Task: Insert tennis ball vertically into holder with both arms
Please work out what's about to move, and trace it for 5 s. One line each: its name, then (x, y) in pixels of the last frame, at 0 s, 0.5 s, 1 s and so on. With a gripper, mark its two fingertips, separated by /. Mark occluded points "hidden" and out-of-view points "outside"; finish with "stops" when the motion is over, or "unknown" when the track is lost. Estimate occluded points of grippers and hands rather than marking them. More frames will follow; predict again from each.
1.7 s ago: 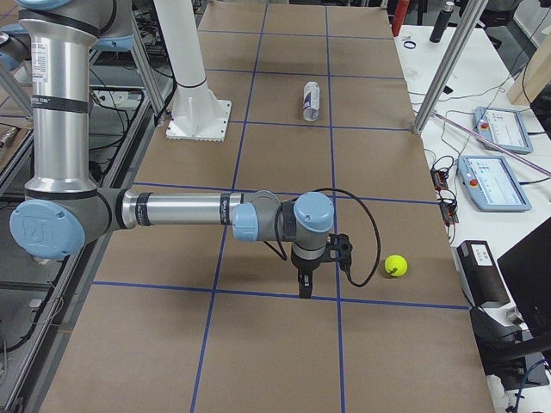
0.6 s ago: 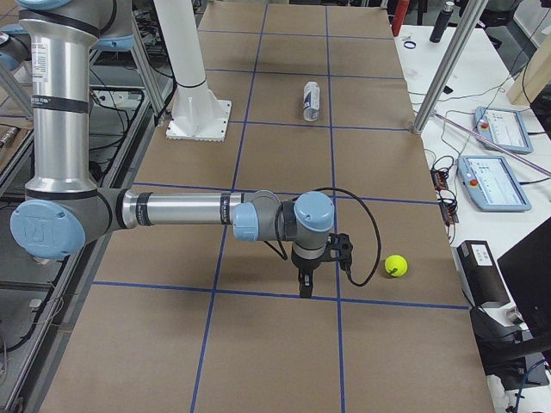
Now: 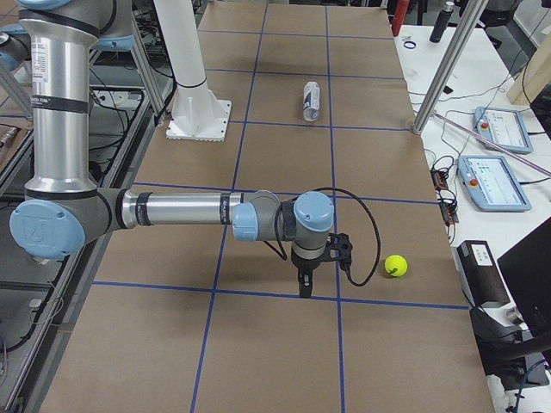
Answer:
robot's left gripper: outside (326, 2)/(315, 8) (345, 14)/(331, 19) (338, 52)/(321, 56) (327, 75)/(308, 78) (322, 94)/(303, 98) (319, 103)/(300, 105) (316, 108)/(298, 110) (317, 114)/(299, 116) stops

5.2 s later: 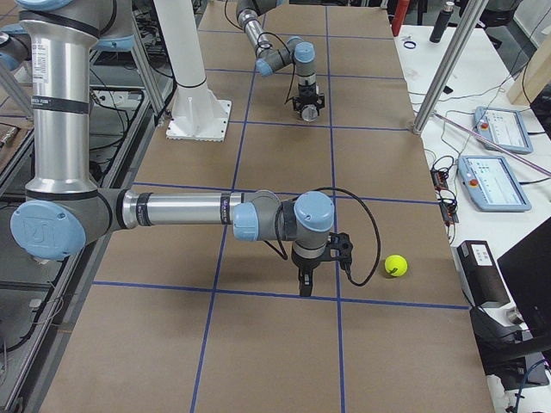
clear tennis ball can: (310, 102) (313, 99) (317, 96) (318, 92) (318, 88) (324, 82) (323, 85) (321, 90) (318, 95) stops
robot's left gripper: (315, 117)/(299, 119) (316, 117)/(301, 119) (325, 105)/(310, 109) (330, 94)/(314, 100) (329, 85)/(312, 89) (335, 68)/(318, 71) (338, 69)/(322, 72) (333, 80)/(318, 83) (329, 84)/(313, 87) stops
robot's right gripper: (303, 262)/(304, 291) (303, 262)/(304, 291) (303, 262)/(304, 291) (304, 261)/(305, 290) (304, 258)/(306, 288) (309, 251)/(312, 280) (315, 225)/(322, 253) (310, 193)/(312, 217) (300, 181)/(299, 202) (290, 183)/(289, 202) (283, 192)/(283, 210)

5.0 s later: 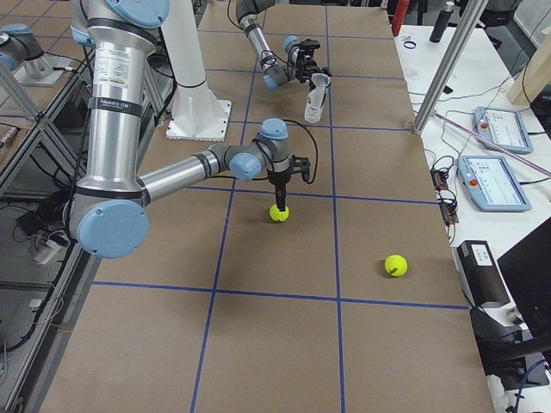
clear tennis ball can: (316, 98) (316, 98) (315, 99) (315, 99) (314, 100) (311, 103) stops
yellow tennis ball: (279, 213) (279, 211) (284, 200) (288, 189) (294, 168) (306, 120) (315, 82) (318, 67) (319, 63) (312, 69) (309, 75)
robot's left gripper: (326, 86)/(311, 89) (326, 87)/(310, 89) (325, 87)/(310, 89) (325, 87)/(309, 90) (325, 87)/(309, 90) (322, 90)/(306, 93) (316, 94)/(300, 99) stops
robot's right gripper: (283, 193)/(283, 211) (280, 202)/(281, 219) (277, 206)/(278, 221) (279, 199)/(280, 211) (293, 164)/(294, 177) (309, 111)/(307, 125) (313, 76)/(310, 89) (317, 57)/(313, 69) (318, 59)/(314, 70) (311, 66)/(308, 75) (307, 72)/(304, 81)

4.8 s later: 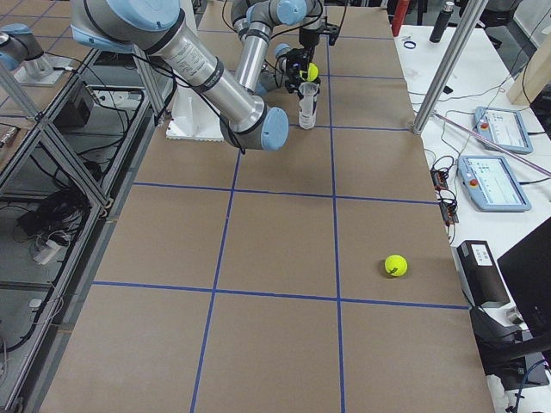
yellow tennis ball: (309, 72) (309, 78) (308, 84) (308, 90) (307, 101) (306, 112) (306, 120) (306, 120) hidden hidden hidden
robot's right gripper: (308, 70)/(305, 78) (307, 72)/(305, 80) (308, 69)/(305, 81) (308, 66)/(305, 79) (308, 65)/(305, 78) (308, 65)/(305, 78) (312, 77)/(312, 90) (321, 96)/(324, 111) (340, 134)/(347, 151) (367, 191)/(379, 211) (378, 228)/(392, 248)

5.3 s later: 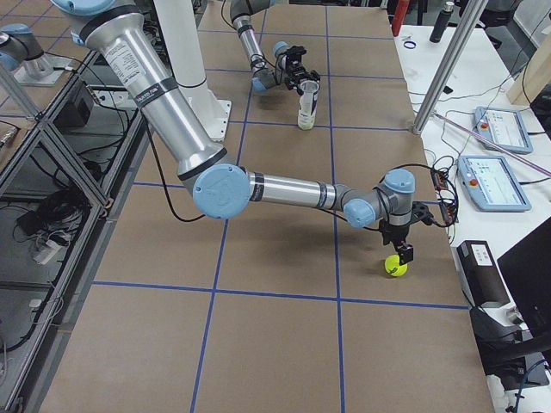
yellow tennis ball with black logo: (395, 265) (397, 264) (400, 262) (397, 232) (392, 190) (362, 152) (331, 114) (318, 94) (314, 84) (310, 75) (308, 92)
robot's right gripper: (387, 245)/(402, 264) (388, 253)/(403, 269) (393, 259)/(404, 270) (397, 227)/(407, 240) (390, 184)/(395, 199) (366, 140)/(366, 155) (331, 104)/(329, 117) (313, 83)/(310, 94) (309, 73)/(306, 84) (311, 69)/(308, 79) (313, 68)/(309, 80)

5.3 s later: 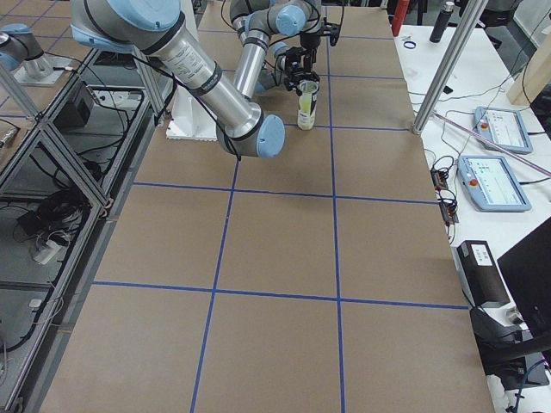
robot's left gripper: (314, 91)/(297, 96) (314, 91)/(297, 96) (316, 86)/(298, 91) (317, 80)/(299, 85) (325, 71)/(308, 77) (332, 57)/(317, 64) (342, 40)/(329, 48) (347, 21)/(336, 29) (347, 7)/(339, 14) outside/(325, 7) outside
robot's right gripper: (313, 64)/(309, 79) (312, 64)/(309, 78) (320, 73)/(318, 88) (338, 110)/(344, 125) (357, 169)/(369, 188) (359, 227)/(374, 252) (337, 265)/(347, 296) (327, 274)/(335, 305) (327, 274)/(334, 305) (326, 274)/(334, 305) (324, 276)/(331, 307)

